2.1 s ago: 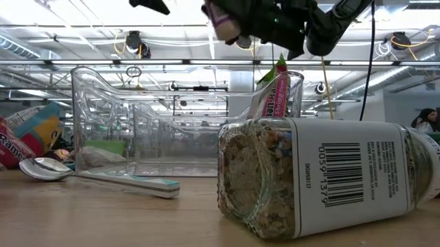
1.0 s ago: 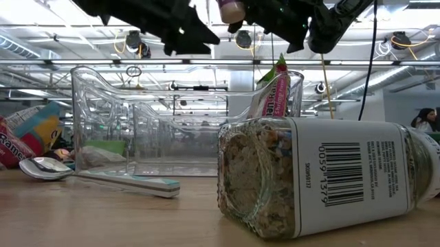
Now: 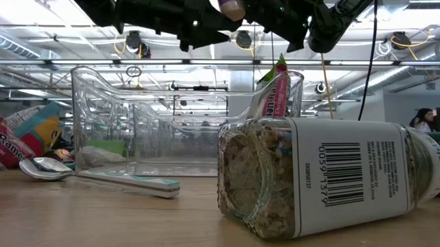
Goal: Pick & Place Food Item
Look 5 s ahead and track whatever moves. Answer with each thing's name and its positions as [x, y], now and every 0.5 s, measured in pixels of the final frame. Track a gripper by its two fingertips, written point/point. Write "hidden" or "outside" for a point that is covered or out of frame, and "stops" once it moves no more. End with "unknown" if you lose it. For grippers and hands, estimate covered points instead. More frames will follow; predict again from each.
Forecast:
robot's left gripper: [227, 34]/[234, 22] [219, 24]/[225, 11] [218, 15]/[224, 2] outside [198, 21]/[205, 7] [216, 26]/[222, 10] [225, 26]/[230, 8] [225, 24]/[229, 8] [225, 22]/[229, 10] stops

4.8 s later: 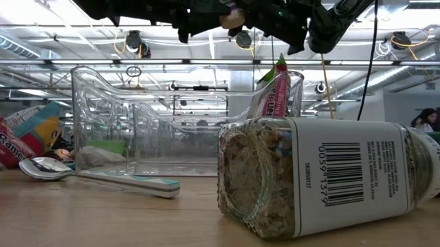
spice bottle with purple label: [230, 5] [230, 5] [228, 7] [222, 10] [212, 20] [212, 31] [219, 45] [217, 40] [216, 41] [216, 44] [219, 57]
robot's left gripper: [226, 20]/[228, 11] [225, 21]/[228, 12] [225, 22]/[228, 13] [217, 22]/[220, 14] [206, 44]/[210, 36] [203, 51]/[205, 41] [207, 60]/[210, 51] [203, 58]/[206, 49] [203, 58]/[206, 49] [204, 60]/[207, 49] [196, 48]/[199, 31]
robot's right gripper: outside outside outside outside/[212, 2] [224, 0]/[217, 14] [226, 14]/[218, 26] [230, 20]/[219, 33] [229, 20]/[220, 32] [228, 21]/[220, 31] [228, 22]/[220, 31] [227, 34]/[221, 42]

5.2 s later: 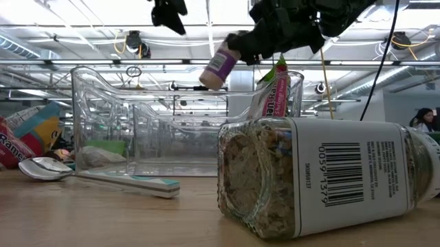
spice bottle with purple label: [221, 62] [232, 81] [237, 96] [238, 105] [238, 115] [239, 123] [239, 130] stops
robot's left gripper: [185, 33]/[187, 15] outside [173, 18]/[169, 2] [178, 28]/[181, 18] [175, 17]/[180, 8] [174, 19]/[180, 10] [175, 27]/[181, 19] [176, 33]/[181, 26] stops
robot's right gripper: [229, 44]/[224, 52] [236, 68]/[233, 75] [238, 79]/[236, 85] [234, 81]/[237, 85] [232, 88]/[237, 93] [234, 109]/[240, 112] [239, 115]/[243, 118] stops

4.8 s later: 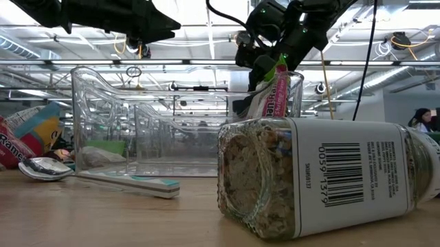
robot's left gripper: [176, 33]/[181, 25] [176, 33]/[181, 25] [176, 33]/[181, 26] [176, 34]/[181, 26] [176, 34]/[181, 26] [178, 25]/[181, 13] [177, 30]/[177, 18] [148, 27]/[146, 12] outside outside [20, 35]/[31, 27]
robot's right gripper: [240, 113]/[240, 116] [239, 113]/[240, 116] [239, 112]/[240, 116] [237, 103]/[238, 107] [235, 78]/[236, 85] [237, 34]/[233, 51] [226, 35]/[221, 53] [237, 18]/[223, 30] [261, 54]/[248, 59] [267, 49]/[255, 53] [266, 43]/[255, 47]

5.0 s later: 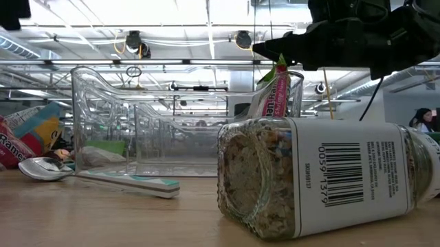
robot's left gripper: [20, 35]/[31, 27] [25, 71]/[35, 77] outside outside outside outside outside outside outside outside outside
robot's right gripper: [266, 43]/[255, 47] [263, 49]/[253, 53] [263, 51]/[253, 55] [264, 49]/[254, 56] outside [303, 1]/[282, 12] [304, 1]/[283, 12] [304, 2]/[283, 13] [304, 3]/[283, 13] [304, 3]/[283, 13] outside/[285, 8]

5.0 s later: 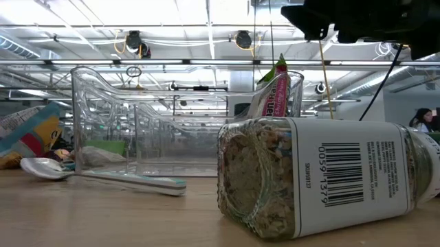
red ramen packet: hidden hidden [146, 33] [186, 30] [203, 30] [217, 26] [225, 35] [230, 39] [235, 35] [236, 33] [235, 29]
robot's left gripper: outside outside outside outside outside outside [229, 8]/[228, 8] [239, 5]/[238, 5] outside outside outside
robot's right gripper: outside/[285, 8] outside outside outside outside outside outside/[258, 2] outside/[240, 13] outside/[234, 16] [247, 1]/[245, 4] [245, 4]/[245, 4]

